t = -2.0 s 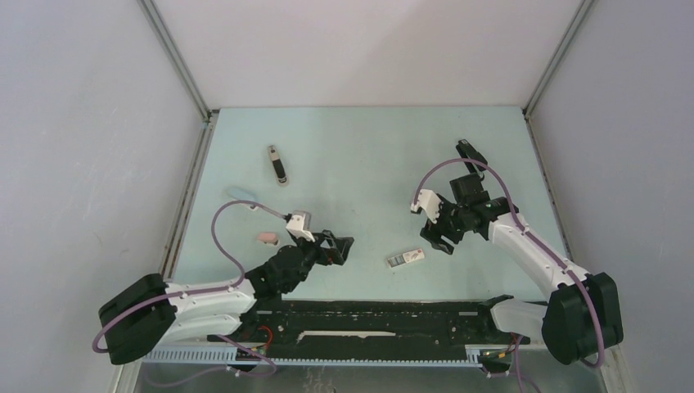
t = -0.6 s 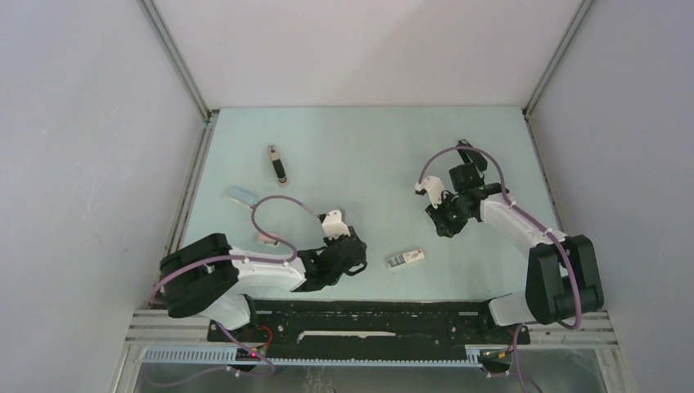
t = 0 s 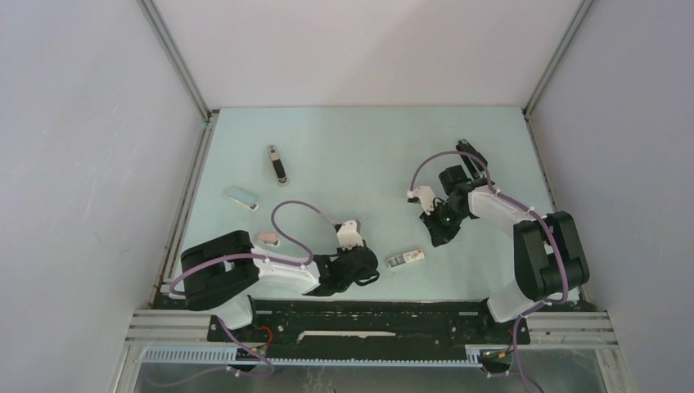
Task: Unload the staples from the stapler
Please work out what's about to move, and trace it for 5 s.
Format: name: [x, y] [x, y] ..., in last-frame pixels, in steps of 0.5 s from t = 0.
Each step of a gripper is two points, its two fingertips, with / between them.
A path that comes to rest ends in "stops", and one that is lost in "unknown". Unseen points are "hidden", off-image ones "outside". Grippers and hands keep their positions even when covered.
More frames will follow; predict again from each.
robot's left gripper: [374, 261]/[374, 261] [384, 263]/[384, 263] [389, 262]/[389, 262] [387, 263]/[388, 263] [382, 267]/[389, 266] [386, 264]/[389, 263] stops
robot's right gripper: [434, 245]/[435, 243] [427, 251]/[428, 250] [422, 254]/[423, 253] stops

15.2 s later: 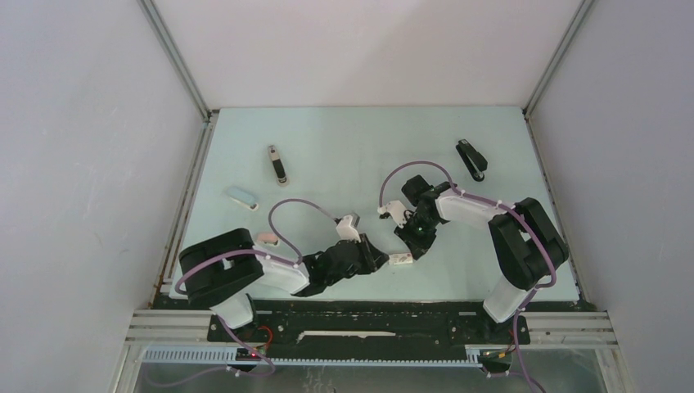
robot's left gripper: [385, 256]/[388, 256] [375, 261]/[377, 260] [380, 263]/[381, 263] [384, 261]/[384, 261] [389, 258]/[389, 258] [389, 258]/[389, 258] [377, 257]/[380, 257] [343, 231]/[369, 237] [283, 188]/[315, 195] [245, 196]/[279, 199] [247, 196]/[281, 200]
robot's right gripper: [415, 258]/[416, 256] [415, 258]/[416, 256] [414, 258]/[416, 256] [414, 258]/[416, 256] [414, 258]/[415, 256] [413, 258]/[415, 256] [418, 253]/[419, 251] [443, 218]/[449, 211] [441, 203]/[460, 176] [450, 195]/[474, 181] [446, 198]/[469, 182]

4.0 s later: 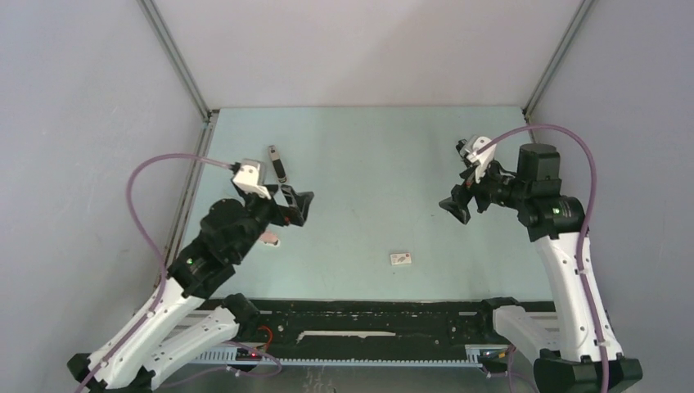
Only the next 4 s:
robot's left gripper: [280, 186]/[312, 192] [245, 196]/[279, 199] stops
robot's right gripper: [441, 202]/[460, 176] [449, 196]/[473, 182] [446, 198]/[469, 182] [447, 196]/[469, 180] [451, 190]/[476, 176] [451, 188]/[476, 174] [454, 184]/[479, 173] stops

